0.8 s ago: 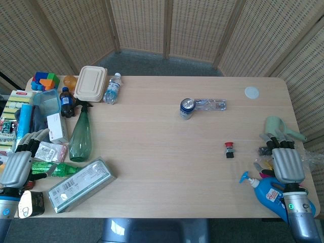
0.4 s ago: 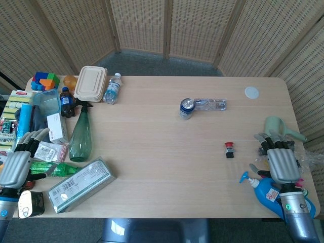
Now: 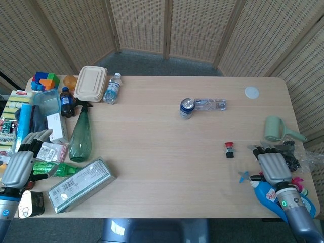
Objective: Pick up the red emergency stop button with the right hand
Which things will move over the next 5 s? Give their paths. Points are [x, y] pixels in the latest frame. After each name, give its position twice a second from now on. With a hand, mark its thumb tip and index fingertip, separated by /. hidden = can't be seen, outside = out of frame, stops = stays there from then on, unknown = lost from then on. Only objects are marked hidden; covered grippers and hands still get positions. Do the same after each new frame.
red emergency stop button: [229, 150] [229, 150] [229, 150] [229, 150] [229, 150] [227, 149] [221, 145] [218, 142] [220, 141] [225, 139] [230, 141]
left robot hand: [58, 165]/[52, 130] [57, 166]/[52, 131] [56, 166]/[52, 131] [56, 167]/[52, 132] [58, 168]/[53, 132] [57, 168]/[52, 132] [55, 169]/[49, 133] stops
right robot hand: [238, 173]/[248, 147] [227, 172]/[240, 148] [220, 169]/[232, 146] [220, 165]/[231, 142] [225, 163]/[235, 141] [222, 163]/[232, 141] [213, 158]/[224, 135] [204, 153]/[215, 130] [204, 150]/[215, 128] [214, 144]/[226, 124] [225, 149]/[227, 126]

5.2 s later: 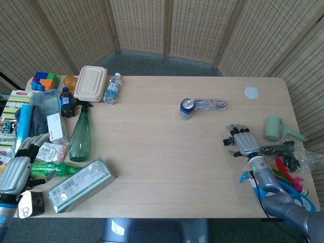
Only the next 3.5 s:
red emergency stop button: [231, 141] [231, 141] [231, 142] [232, 143] [232, 143] [228, 137] [226, 126] [228, 116]
right robot hand: [229, 151]/[227, 127] [232, 149]/[227, 129] [232, 149]/[229, 134] [232, 147]/[230, 138] [231, 146]/[230, 140] [228, 141]/[226, 135] [225, 130]/[224, 123] [227, 121]/[225, 113]

